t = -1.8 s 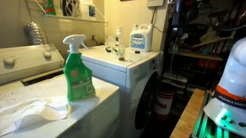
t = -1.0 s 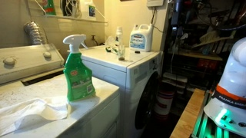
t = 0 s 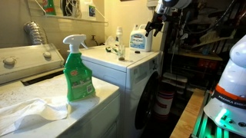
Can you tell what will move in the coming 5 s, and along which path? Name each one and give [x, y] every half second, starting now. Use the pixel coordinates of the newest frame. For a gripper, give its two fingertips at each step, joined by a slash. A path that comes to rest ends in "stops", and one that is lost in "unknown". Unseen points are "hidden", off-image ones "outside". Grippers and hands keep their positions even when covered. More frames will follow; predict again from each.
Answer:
gripper: [154, 36]/[146, 37] [150, 42]/[143, 43] [149, 42]/[142, 43] [145, 44]/[138, 44] [142, 46]/[135, 47] [142, 48]/[135, 50] [142, 49]/[135, 50] [142, 50]/[135, 51] [141, 50]/[135, 51] [141, 52]/[135, 52] [140, 52]/[135, 52]

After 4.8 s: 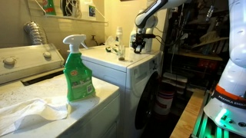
small black lid: [137, 52] [136, 48] [135, 44] [133, 40] [129, 38] [128, 39] [125, 42] [123, 44] [122, 44] stops
gripper: [140, 52]/[135, 52] [139, 52]/[135, 52] [139, 48]/[135, 49] [135, 39]/[131, 40] [131, 39]/[127, 39] [129, 39]/[126, 40] [127, 42]/[123, 42] [126, 44]/[122, 45] [124, 44]/[120, 45] stops

